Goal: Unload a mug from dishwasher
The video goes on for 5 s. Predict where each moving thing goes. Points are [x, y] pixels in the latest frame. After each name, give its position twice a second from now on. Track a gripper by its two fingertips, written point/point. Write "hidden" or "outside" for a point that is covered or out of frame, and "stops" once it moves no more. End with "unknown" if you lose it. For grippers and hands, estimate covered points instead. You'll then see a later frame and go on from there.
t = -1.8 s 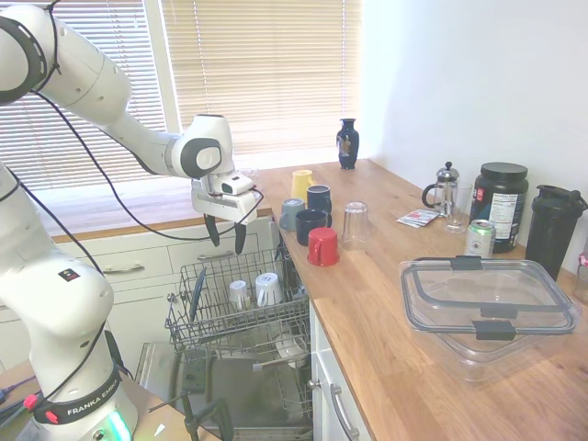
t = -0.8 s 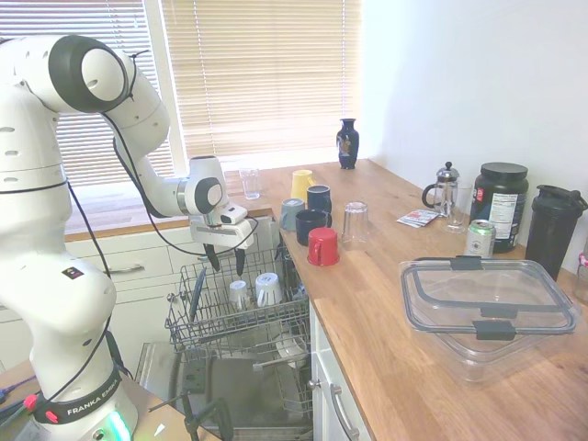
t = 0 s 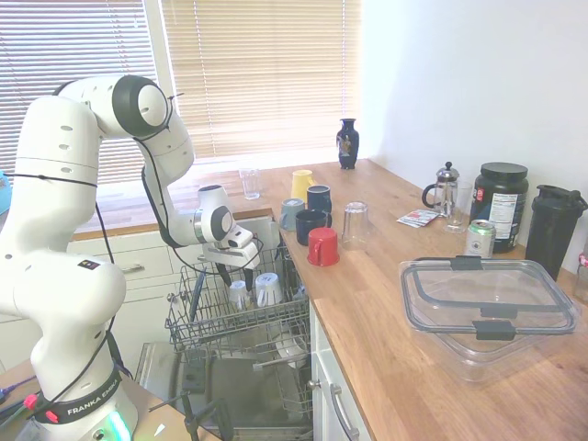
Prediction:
white mug: [267, 289] [267, 289] [267, 289] [267, 289] [267, 289] [268, 290] [269, 290] [270, 290] [270, 286] [273, 279] [270, 270]
gripper: [250, 288]/[231, 284] [255, 295]/[237, 291] [268, 295]/[249, 291] [272, 302]/[253, 298] [273, 306]/[254, 302] [267, 305]/[254, 303] [265, 304]/[260, 303] [263, 303]/[261, 303] [262, 298]/[260, 298] [264, 288]/[262, 288] [263, 277]/[261, 277]

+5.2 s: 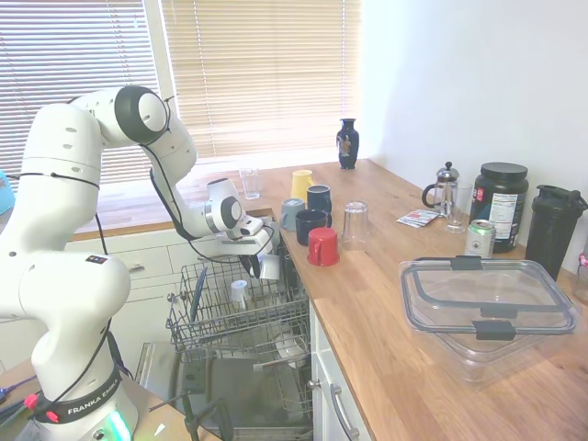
white mug: [267, 266] [257, 255] [248, 237] [238, 220] [242, 214] [249, 198] [262, 196] [274, 200] [280, 203] [285, 203] [288, 203]
gripper: [255, 274]/[253, 274] [245, 261]/[243, 261] [235, 244]/[233, 244] [226, 230]/[224, 230] [228, 222]/[226, 222] [236, 207]/[233, 206] [250, 201]/[248, 200] [265, 208]/[263, 207] [269, 209]/[267, 209] [274, 212]/[273, 212] [282, 215]/[280, 215]

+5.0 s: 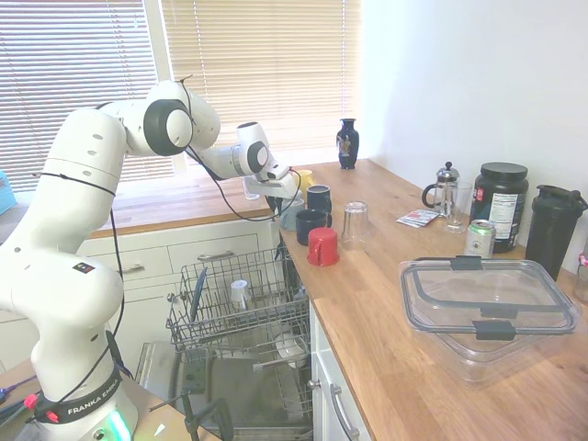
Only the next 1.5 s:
gripper: [282, 215]/[280, 215] [281, 216]/[279, 215] [284, 211]/[275, 210] [270, 192]/[253, 190]

